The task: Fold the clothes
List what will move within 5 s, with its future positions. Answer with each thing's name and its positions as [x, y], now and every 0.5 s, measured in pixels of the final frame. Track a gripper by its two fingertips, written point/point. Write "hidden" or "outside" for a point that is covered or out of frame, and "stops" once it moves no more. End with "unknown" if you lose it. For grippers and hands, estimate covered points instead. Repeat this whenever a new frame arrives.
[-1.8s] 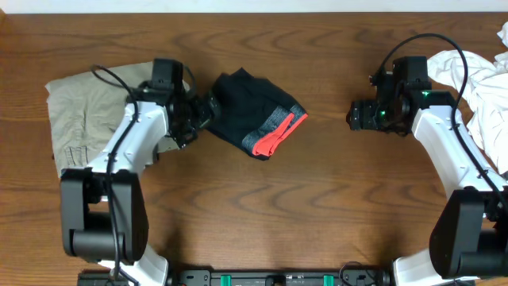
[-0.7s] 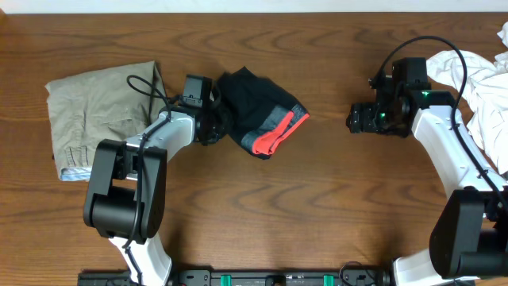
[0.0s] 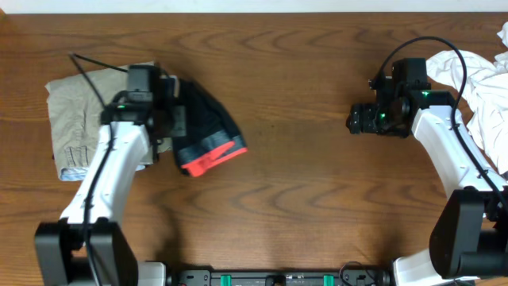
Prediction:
black shorts with red trim: [200, 127] [153, 120] [123, 112] [107, 118] [103, 119] [103, 119] [103, 118] [102, 115] [98, 111] [93, 106] [93, 106]
robot's left gripper: [175, 121]/[176, 121] [130, 100]/[131, 100] [82, 94]/[83, 94] [37, 98]/[84, 103] [32, 107]/[74, 99] [18, 120]/[56, 96] [43, 120]/[64, 91] [45, 78]/[48, 73] [21, 77]/[45, 53] [45, 75]/[64, 55] [57, 90]/[75, 69]

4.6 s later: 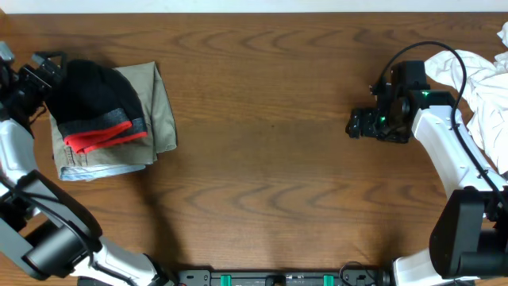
robot's left gripper: [47, 71]/[65, 52] [63, 97]/[80, 75] [65, 96]/[82, 75] [95, 60]/[133, 55] [131, 72]/[171, 73] [113, 96]/[161, 99] [119, 150]/[168, 154] [130, 177]/[175, 178] stops
robot's right gripper: [347, 129]/[379, 133] [347, 130]/[379, 134] [345, 127]/[380, 132] [346, 106]/[380, 110] [352, 91]/[388, 94] [377, 92]/[422, 96] [384, 151]/[427, 162] [376, 186]/[416, 199] [373, 189]/[413, 200] [377, 155]/[422, 155] [365, 161]/[410, 157]

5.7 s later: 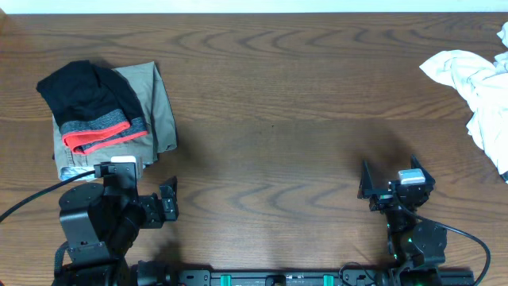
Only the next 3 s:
robot's left gripper: [130, 177]/[175, 178] [130, 177]/[175, 178] [140, 174]/[184, 179] [140, 158]/[183, 161] stops

